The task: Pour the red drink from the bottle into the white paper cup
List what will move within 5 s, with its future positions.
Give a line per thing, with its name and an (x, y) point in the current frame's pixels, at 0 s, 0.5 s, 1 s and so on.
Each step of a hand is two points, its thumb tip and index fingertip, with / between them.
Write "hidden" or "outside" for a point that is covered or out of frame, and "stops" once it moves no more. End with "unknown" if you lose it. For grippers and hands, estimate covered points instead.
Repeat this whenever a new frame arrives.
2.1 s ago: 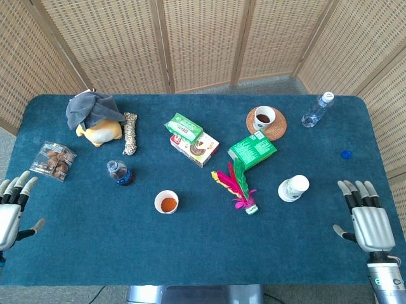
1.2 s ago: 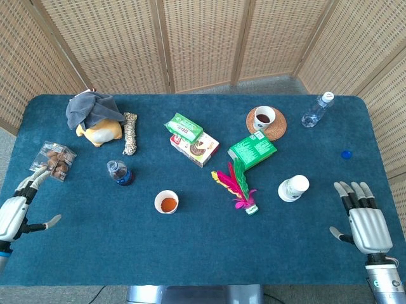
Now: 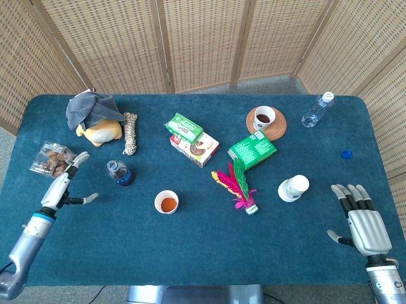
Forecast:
clear drink bottle with blue label: (121, 173) (121, 173) (121, 173) (121, 173) (121, 173) (120, 173) (119, 172) (113, 171) (113, 175) (116, 179) (121, 181)
left robot hand: (98, 194)/(88, 155) (109, 189)/(101, 151) (118, 188)/(111, 150) (124, 186)/(116, 149) (128, 183)/(120, 147) (128, 180)/(122, 152) (127, 176)/(126, 160) (122, 177)/(125, 162) (124, 184)/(129, 167) (125, 190)/(133, 175) (128, 191)/(137, 177)
right robot hand: (328, 231)/(332, 186) (328, 232)/(333, 186) (328, 231)/(333, 186) (328, 231)/(333, 186) (328, 231)/(334, 186) (329, 231)/(335, 186) (329, 232)/(335, 187) (329, 231)/(335, 187) (330, 231)/(336, 186) (332, 230)/(339, 185) (334, 230)/(342, 184)

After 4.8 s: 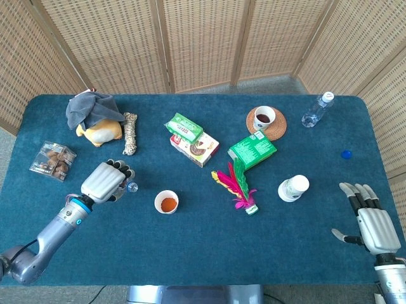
clear drink bottle with blue label: (117, 180) (126, 182) (130, 179) (135, 179) (137, 179) (137, 179) (137, 177) (139, 175) (139, 177) (137, 177) (128, 175)
left robot hand: (124, 190)/(133, 176) (134, 192)/(142, 178) (139, 189)/(147, 176) (145, 189)/(153, 178) (147, 188)/(156, 178) (148, 187)/(158, 179) (149, 186)/(159, 178) (152, 186)/(162, 178) (151, 187)/(161, 179) (146, 187)/(154, 175) (138, 185)/(143, 168)

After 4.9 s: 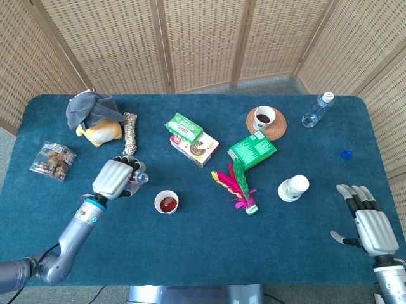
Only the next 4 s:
left robot hand: (139, 186)/(145, 168) (134, 184)/(136, 168) (134, 180)/(136, 165) (140, 179)/(140, 163) (136, 182)/(136, 161) (132, 184)/(127, 153) (121, 187)/(113, 152) (98, 188)/(89, 153) (47, 202)/(38, 165)
right robot hand: (331, 232)/(338, 186) (326, 234)/(331, 189) (324, 235)/(327, 190) (324, 235)/(327, 190) (324, 235)/(325, 191) (323, 235)/(325, 191) stops

